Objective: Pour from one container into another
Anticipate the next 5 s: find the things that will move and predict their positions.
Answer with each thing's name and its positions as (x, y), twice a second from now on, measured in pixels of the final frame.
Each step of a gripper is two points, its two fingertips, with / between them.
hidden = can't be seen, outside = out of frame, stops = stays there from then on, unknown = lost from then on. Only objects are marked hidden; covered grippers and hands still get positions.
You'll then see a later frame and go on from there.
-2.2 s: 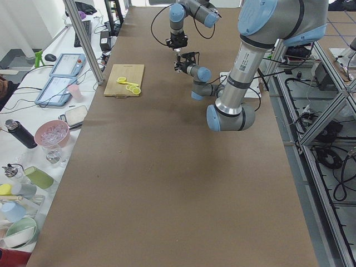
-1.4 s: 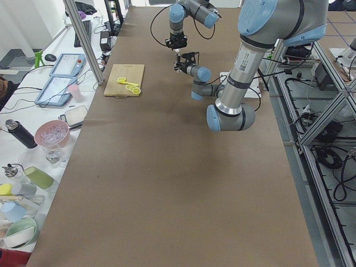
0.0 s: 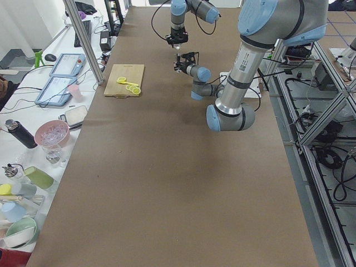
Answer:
small clear glass: (177, 46) (174, 38) (169, 31) (163, 23) (160, 23) (156, 24) (154, 26) (154, 29) (158, 32) (161, 34) (164, 36)
steel jigger: (179, 63) (178, 63) (171, 63) (164, 63) (155, 67) (146, 70) (140, 74) (137, 78) (139, 86) (141, 95) (142, 103)
robot's left gripper: (175, 64)/(177, 63) (175, 64)/(177, 63) (172, 64)/(174, 63) (162, 64)/(164, 63) (150, 66)/(152, 65) (143, 71)/(145, 71) (134, 75)/(136, 74) (133, 79)/(136, 78) (135, 83)/(137, 82) (134, 94)/(136, 93) (138, 105)/(140, 104)
robot's right gripper: (181, 47)/(174, 48) (179, 42)/(172, 42) (174, 36)/(167, 36) (168, 28)/(161, 28) (164, 25)/(158, 24) (159, 27)/(153, 26) (157, 32)/(151, 30) (158, 35)/(152, 33) (165, 36)/(159, 35) (168, 38)/(163, 38) (168, 41)/(162, 40)

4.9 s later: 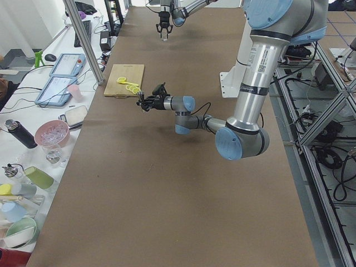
small clear glass: (164, 36) (165, 39) (166, 42) (167, 45) stops
steel jigger: (142, 102) (142, 106) (141, 110) (140, 114) (139, 118) (139, 120) (139, 122) (139, 124) (140, 126) (139, 127) (139, 129)
robot's left gripper: (137, 103)/(139, 102) (139, 114)/(140, 112) (137, 117)/(138, 115) (137, 118)/(137, 115) (135, 122)/(136, 119) (135, 124)/(136, 122) (135, 127)/(135, 124) (135, 128)/(135, 125) (135, 130)/(135, 127) (134, 131)/(134, 129) (134, 133)/(133, 130)
robot's right gripper: (168, 40)/(162, 40) (169, 44)/(163, 44) (171, 47)/(165, 47) (171, 48)/(166, 48) (171, 49)/(166, 49) (173, 47)/(163, 47) (172, 46)/(162, 46) (167, 39)/(157, 38) (157, 25)/(147, 21) (151, 18)/(144, 14) (156, 13)/(153, 9)

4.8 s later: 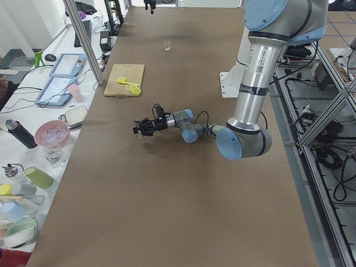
robot's right gripper: (153, 16)/(147, 12) (163, 10)/(161, 6) (177, 8)/(176, 3) (176, 6)/(178, 1) (177, 7)/(178, 2) stops

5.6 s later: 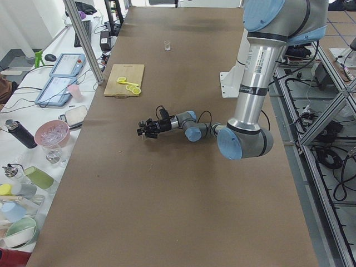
robot's left gripper: (138, 134)/(137, 132) (139, 136)/(138, 131) (140, 137)/(138, 130) (144, 139)/(141, 127) (147, 139)/(144, 127) (148, 137)/(144, 125) (148, 134)/(145, 122) (151, 131)/(148, 119) (156, 123)/(153, 111) (160, 108)/(157, 97) (159, 92)/(157, 83)

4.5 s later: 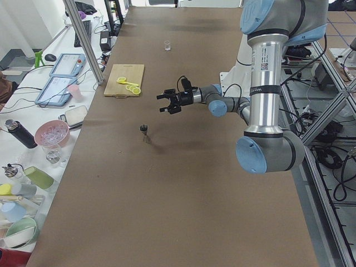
robot's left gripper: (160, 109)/(157, 97) (159, 93)/(157, 84) (150, 75)/(150, 70) (131, 72)/(137, 70) (114, 94)/(124, 89) (96, 126)/(106, 115) (104, 162)/(110, 145) (136, 199)/(135, 180) (146, 206)/(144, 186) (144, 192)/(142, 172) (150, 189)/(148, 170)

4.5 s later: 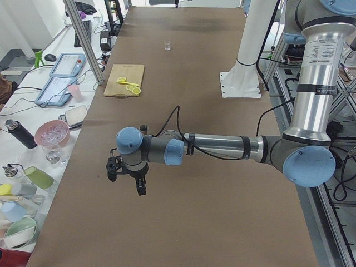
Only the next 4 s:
robot's left gripper: (144, 192)/(142, 173) (150, 189)/(147, 170) (152, 190)/(149, 171) (154, 191)/(151, 172) stops

